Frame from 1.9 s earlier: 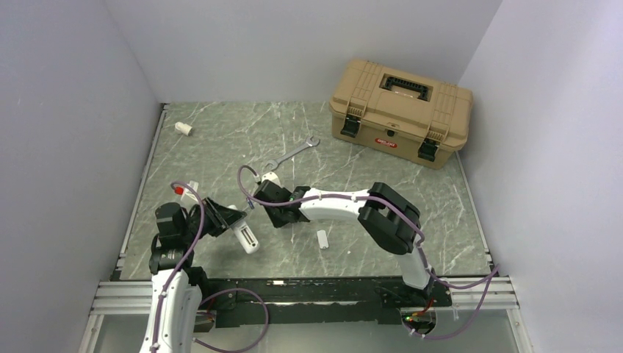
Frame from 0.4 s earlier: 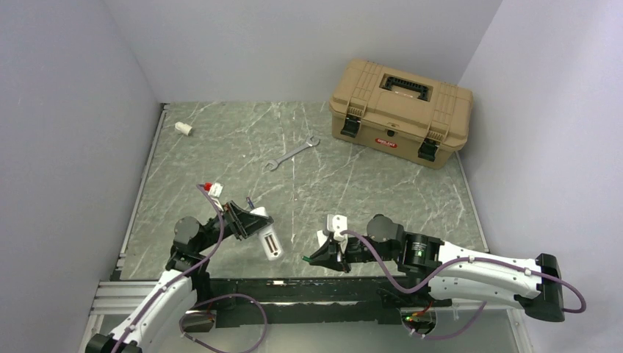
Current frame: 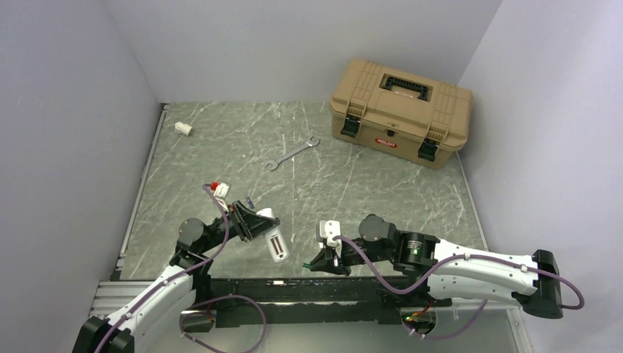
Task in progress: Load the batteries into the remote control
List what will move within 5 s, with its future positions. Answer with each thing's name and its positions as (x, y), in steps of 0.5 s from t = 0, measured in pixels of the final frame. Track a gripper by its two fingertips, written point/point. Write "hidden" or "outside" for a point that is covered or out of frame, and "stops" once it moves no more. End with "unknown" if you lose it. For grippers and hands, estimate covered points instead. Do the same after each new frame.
green battery: (308, 266) (308, 259) (308, 243) (292, 239) (279, 235) stops
robot's right gripper: (310, 268)/(310, 265) (310, 262)/(310, 259) (310, 247)/(311, 244) (290, 235)/(292, 233) (279, 238)/(281, 237) stops

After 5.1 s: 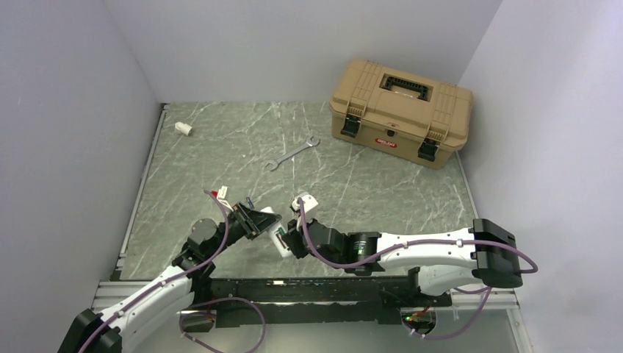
white remote control: (276, 232) (276, 232) (276, 232) (276, 232) (277, 233) (279, 237) (281, 242) (282, 248) (283, 252) stops
green battery: (281, 234) (280, 234) (280, 235) (280, 236) (281, 238) (283, 244) (285, 251) (286, 258) (287, 262) stops
robot's left gripper: (278, 216)/(280, 215) (278, 216)/(279, 215) (278, 216)/(279, 215) (278, 216)/(279, 215) (278, 216)/(279, 215) (278, 217)/(280, 216) (286, 229)/(288, 228) (290, 234)/(291, 234) (292, 237)/(293, 237) stops
robot's right gripper: (283, 236)/(285, 234) (282, 235)/(284, 234) (281, 235)/(284, 234) (281, 237)/(285, 234) (282, 238)/(288, 233) (284, 231)/(291, 225) (288, 260)/(291, 243) (291, 263)/(291, 254) (286, 265)/(285, 256) stops

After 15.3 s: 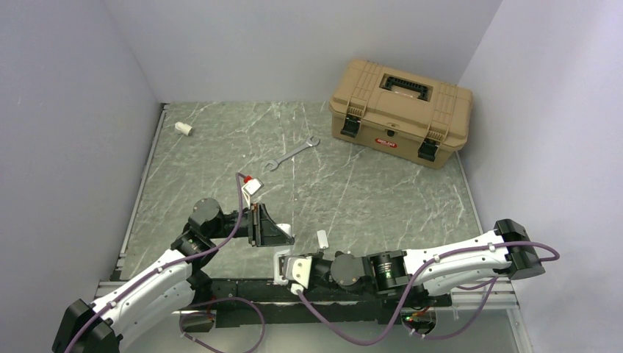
white remote control: (282, 255) (283, 254) (283, 253) (283, 253) (283, 253) (283, 254) (284, 254) (283, 243) (283, 231) stops
green battery: (284, 266) (285, 265) (286, 264) (286, 264) (285, 265) (285, 266) (286, 265) (286, 255) (287, 243) stops
robot's left gripper: (293, 237)/(293, 238) (293, 236)/(293, 237) (293, 235)/(293, 236) (293, 234)/(293, 235) (292, 236)/(292, 237) (292, 238)/(292, 238) (292, 236)/(292, 237) (289, 215)/(288, 216) stops
robot's right gripper: (281, 265)/(282, 261) (282, 266)/(283, 260) (282, 268)/(283, 259) (283, 267)/(284, 259) (282, 269)/(283, 262) (282, 271)/(283, 264) (284, 269)/(285, 262) (309, 286)/(307, 276) (314, 287)/(313, 276) (309, 282)/(316, 258) (304, 238)/(320, 221)

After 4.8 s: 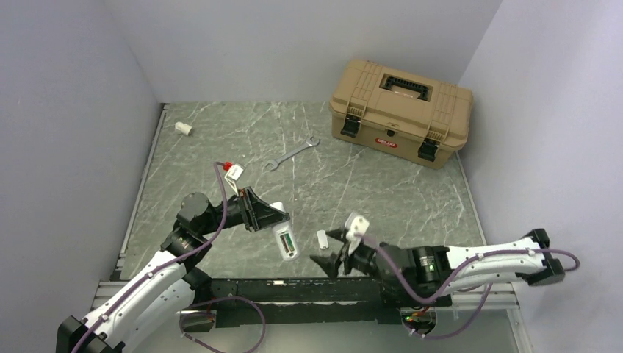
white remote control: (284, 231) (283, 232) (282, 232) (282, 232) (280, 232) (278, 232) (246, 208) (233, 209) stops
green battery: (288, 242) (287, 243) (286, 243) (286, 243) (285, 242) (283, 242) (255, 218) (244, 219) stops
robot's left gripper: (288, 214)/(289, 215) (287, 215)/(288, 216) (287, 216)/(288, 216) (287, 216)/(288, 216) (286, 214)/(288, 215) (284, 215)/(286, 216) (244, 186)/(248, 187) (228, 193)/(233, 193) stops
robot's right gripper: (311, 254)/(325, 232) (296, 249)/(309, 232) (289, 246)/(300, 233) (288, 241)/(294, 234) (286, 239)/(290, 234) (292, 229)/(306, 215) (306, 210)/(321, 205) (259, 208)/(273, 204) (248, 207)/(257, 203) (248, 208)/(255, 204) (247, 207)/(250, 205)

